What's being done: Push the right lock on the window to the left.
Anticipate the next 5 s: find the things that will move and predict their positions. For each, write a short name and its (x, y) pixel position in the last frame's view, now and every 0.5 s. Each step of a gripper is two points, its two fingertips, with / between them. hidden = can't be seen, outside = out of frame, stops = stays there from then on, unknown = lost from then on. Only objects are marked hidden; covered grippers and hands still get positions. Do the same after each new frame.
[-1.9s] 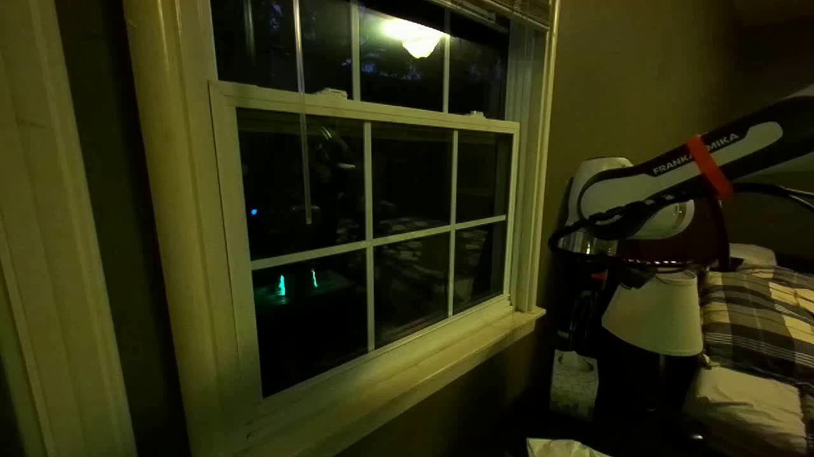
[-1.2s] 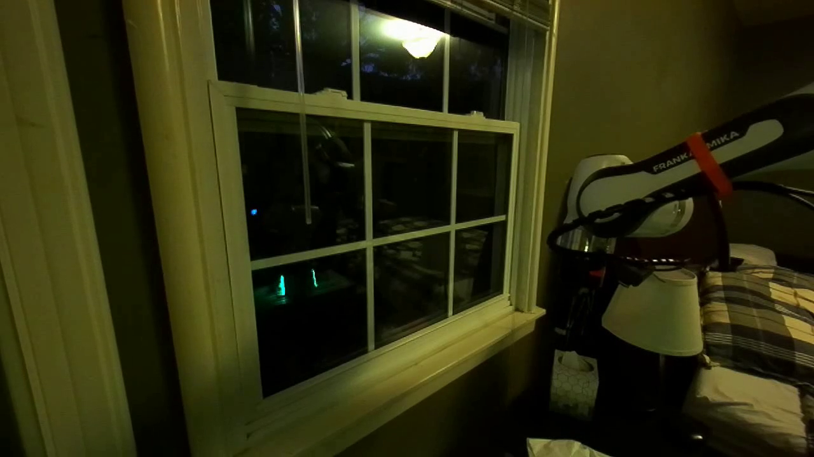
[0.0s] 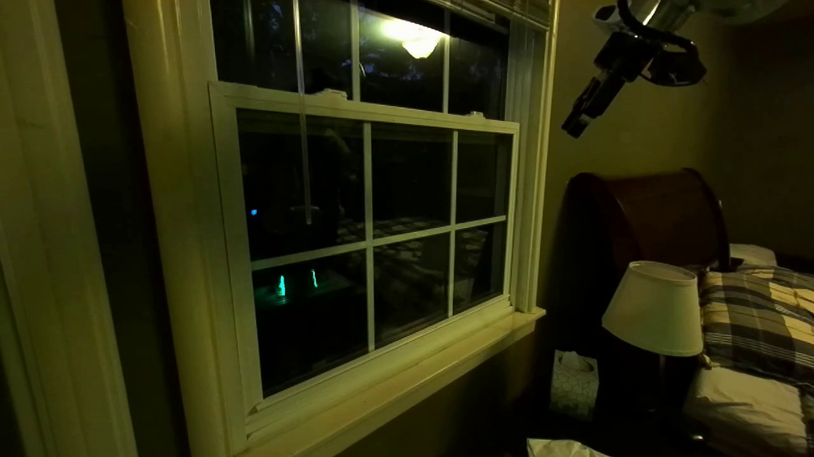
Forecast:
gripper: (566, 131)/(573, 136) (556, 129)/(563, 133) (536, 101)/(537, 99) (522, 105)/(521, 100) (523, 100)/(521, 95) (521, 100)/(519, 95) (496, 112)/(495, 105) (486, 101)/(480, 96) (490, 107)/(483, 102) (489, 111)/(484, 105) (489, 112)/(486, 109)

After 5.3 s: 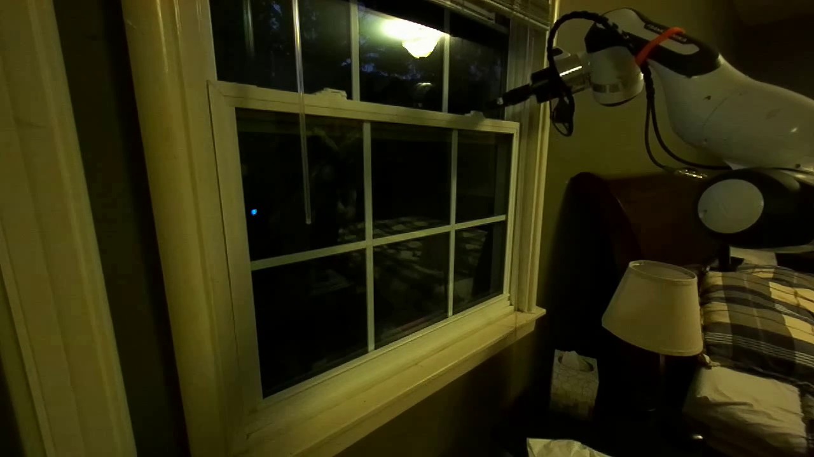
gripper: (487, 110)/(485, 109) (484, 110)/(480, 111) (476, 112)/(473, 114) (479, 113)/(479, 114) (471, 116)/(482, 111) (473, 104)/(475, 101) (494, 101)/(490, 100) (486, 110)/(482, 110) (484, 109)/(483, 109) (484, 110)/(484, 110) (476, 110)/(476, 110)

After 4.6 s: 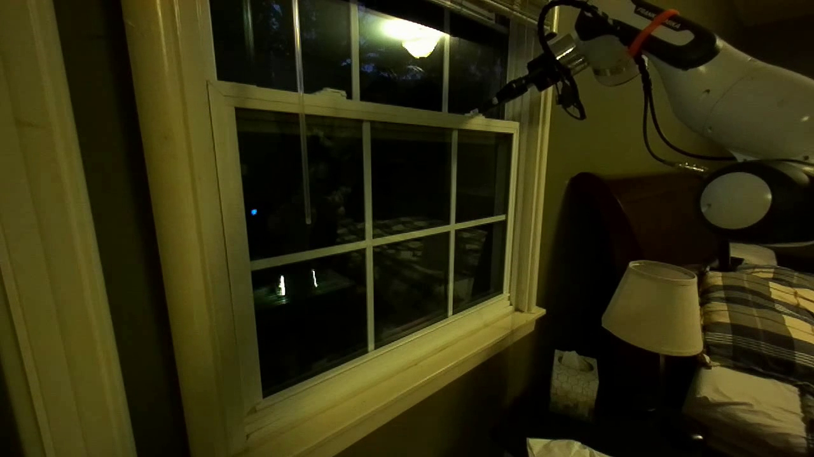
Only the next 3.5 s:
gripper: (483, 110)/(483, 110) (474, 110)/(474, 110) (470, 110)/(470, 110) (463, 111)/(463, 111) (463, 111)/(463, 111) (472, 100)/(472, 100) (524, 111)/(523, 107) (578, 113)/(569, 104)

